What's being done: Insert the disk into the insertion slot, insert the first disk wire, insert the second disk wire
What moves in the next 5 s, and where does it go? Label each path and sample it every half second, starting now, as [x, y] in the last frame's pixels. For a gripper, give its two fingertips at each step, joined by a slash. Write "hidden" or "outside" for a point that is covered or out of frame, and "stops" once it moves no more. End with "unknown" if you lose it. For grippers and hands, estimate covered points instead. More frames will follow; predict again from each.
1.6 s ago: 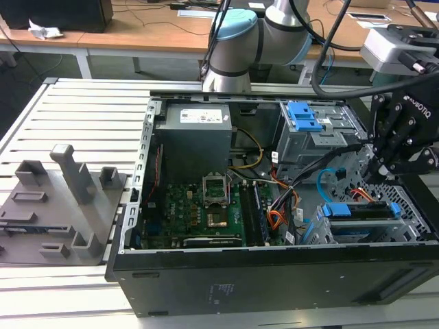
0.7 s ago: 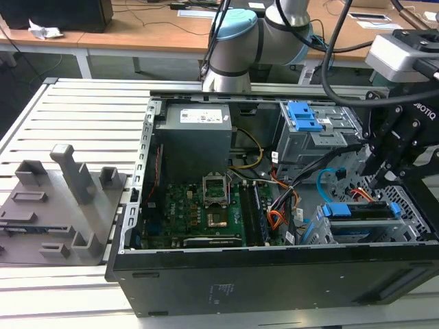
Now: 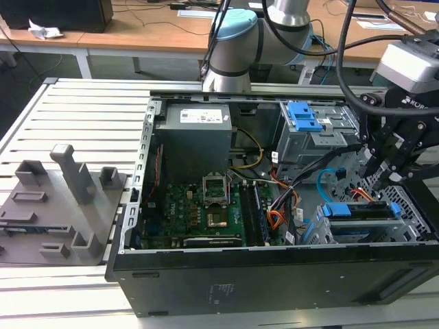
gripper: [366, 173]/[378, 185] [360, 168]/[372, 179] [352, 167]/[363, 177] [346, 167]/[357, 177] [343, 170]/[353, 180] [337, 163]/[347, 173] [335, 165]/[344, 175] [333, 168]/[342, 178] [336, 172]/[339, 175] [336, 172]/[339, 175] [340, 179]/[343, 182]

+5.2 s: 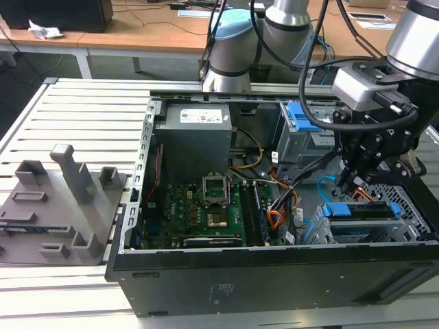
blue SATA data cable: [329, 186] [332, 189] [335, 191] [338, 192] [338, 192] [340, 191] [341, 190] stops
gripper: [343, 184]/[346, 187] [348, 189]/[351, 192] [353, 195]/[356, 199] [356, 198]/[359, 202] [355, 198]/[359, 202] [356, 198]/[358, 201] [358, 196]/[361, 200] [362, 196]/[364, 200] stops

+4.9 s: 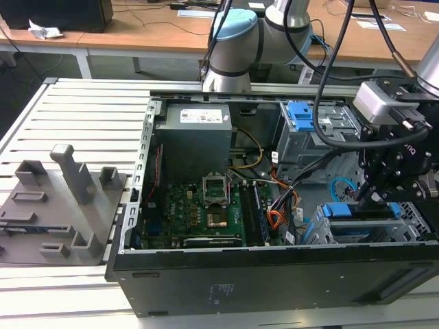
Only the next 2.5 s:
gripper: [362, 198]/[364, 202] [362, 201]/[364, 205] [362, 202]/[364, 206] [361, 198]/[366, 206] [369, 188]/[373, 195] [375, 185]/[375, 186]

